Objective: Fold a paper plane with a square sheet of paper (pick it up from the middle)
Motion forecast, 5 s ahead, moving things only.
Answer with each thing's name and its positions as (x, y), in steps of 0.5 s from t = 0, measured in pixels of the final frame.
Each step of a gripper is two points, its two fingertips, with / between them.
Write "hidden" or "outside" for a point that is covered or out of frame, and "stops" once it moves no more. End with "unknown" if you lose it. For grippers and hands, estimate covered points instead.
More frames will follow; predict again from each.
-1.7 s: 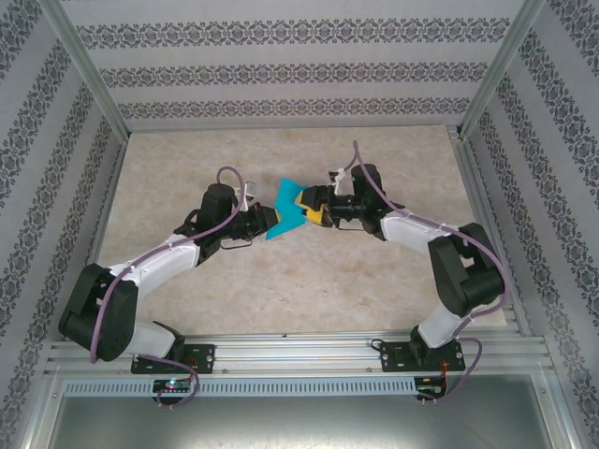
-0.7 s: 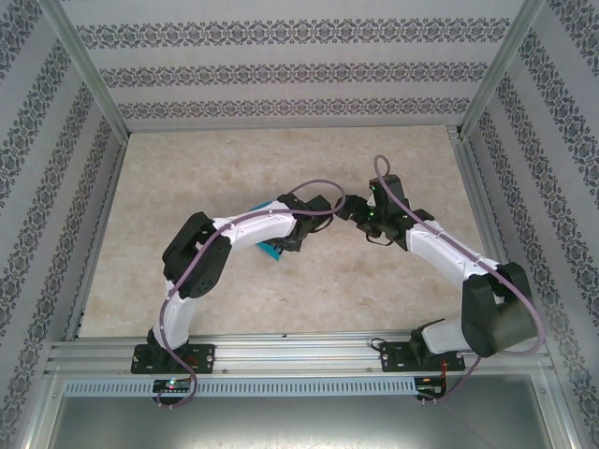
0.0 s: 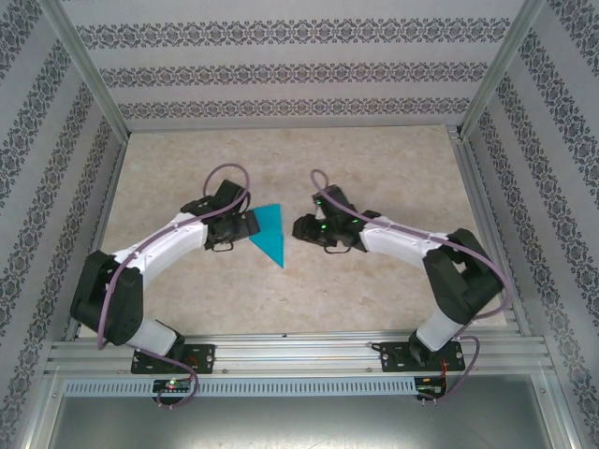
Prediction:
turquoise folded paper: (269, 231) (277, 234) (286, 237) (289, 238) stops
robot's left gripper: (220, 237)/(251, 228) (211, 251)/(240, 236) (225, 247)/(253, 232) (236, 244)/(263, 230) (248, 248)/(273, 233) (263, 250)/(281, 237) (269, 251)/(283, 240) (272, 247)/(285, 236) (272, 247)/(286, 237) (275, 246)/(289, 237) (276, 244)/(286, 237)
robot's right gripper: (296, 232)/(306, 235) (264, 246)/(271, 246) (288, 254)/(296, 252) (298, 233)/(305, 233) (296, 238)/(305, 240) (297, 245)/(305, 246) (298, 243)/(305, 245) stops

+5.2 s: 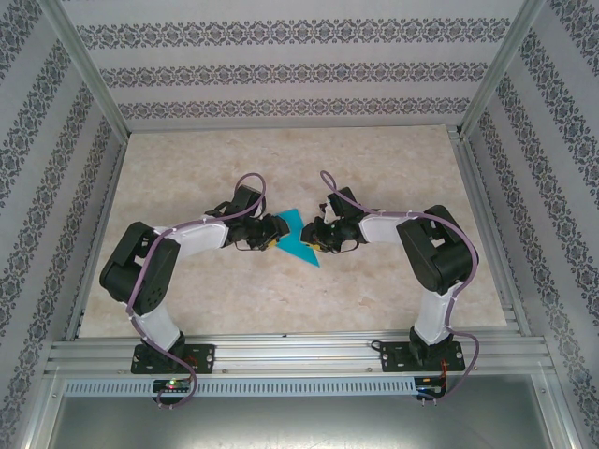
turquoise folded paper: (293, 236) (293, 235) (294, 235) (295, 234) (296, 234) (294, 233) (292, 233) (285, 235) (278, 238) stops
robot's left gripper: (279, 240)/(288, 234) (272, 248)/(283, 240) (279, 244)/(284, 240) (284, 240)/(287, 238) (285, 238)/(286, 238) (286, 235)/(286, 235) (286, 235)/(286, 235) (284, 235)/(285, 235) (253, 224)/(264, 213) (249, 248)/(259, 237) (265, 245)/(272, 238)
robot's right gripper: (302, 241)/(308, 244) (303, 240)/(308, 243) (304, 240)/(308, 243) (302, 239)/(308, 243) (296, 234)/(313, 230) (290, 252)/(301, 238) (292, 249)/(298, 239) (295, 245)/(296, 244) (290, 248)/(290, 248) (284, 248)/(284, 248) (281, 250)/(281, 250)

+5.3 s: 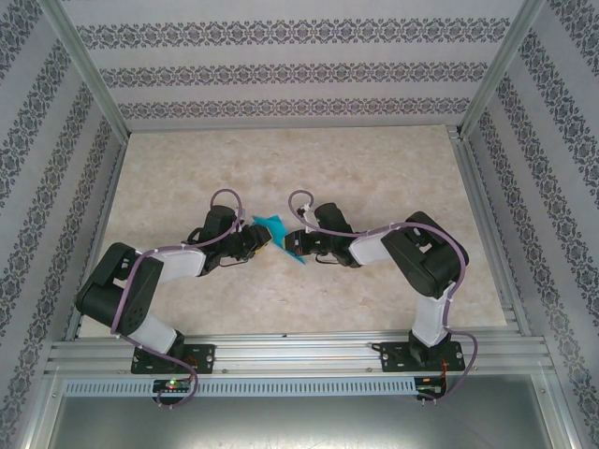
robot's left gripper: (267, 243)/(272, 237) (270, 241)/(275, 236) (279, 240)/(282, 236) (280, 237)/(283, 234) (280, 238)/(283, 235) (281, 238)/(284, 235) (281, 237)/(285, 234) (285, 235)/(289, 232) (289, 241)/(292, 238) stops
robot's right gripper: (283, 243)/(283, 243) (283, 245)/(283, 245) (284, 244)/(284, 244) (286, 246)/(286, 246) (286, 247)/(288, 247) (290, 251)/(293, 252) (294, 254)/(294, 254) (294, 245)/(294, 245) (296, 251)/(296, 251) stops

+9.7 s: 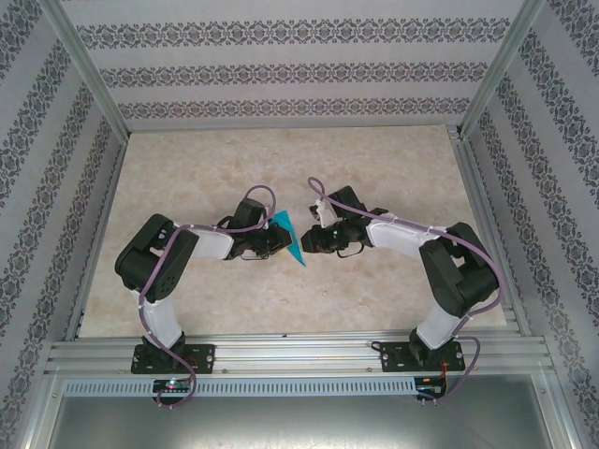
robot's right gripper: (302, 249)/(305, 249) (294, 254)/(294, 254) (294, 254)/(294, 254) (296, 256)/(296, 256) (295, 255)/(295, 255) (297, 258)/(297, 258) (298, 259)/(298, 259) (305, 264)/(305, 264) (306, 260)/(306, 260) (296, 254)/(296, 254) (298, 256)/(298, 256)

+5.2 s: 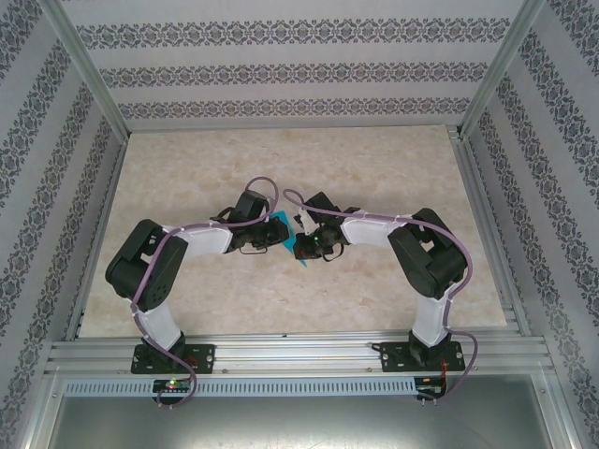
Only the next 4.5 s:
robot's right gripper: (298, 256)/(298, 256) (298, 256)/(298, 256) (298, 257)/(298, 257) (289, 250)/(289, 250) (288, 247)/(288, 247) (286, 240)/(286, 240) (293, 245)/(293, 245) (303, 257)/(303, 257) (286, 240)/(286, 240) (290, 249)/(290, 249)

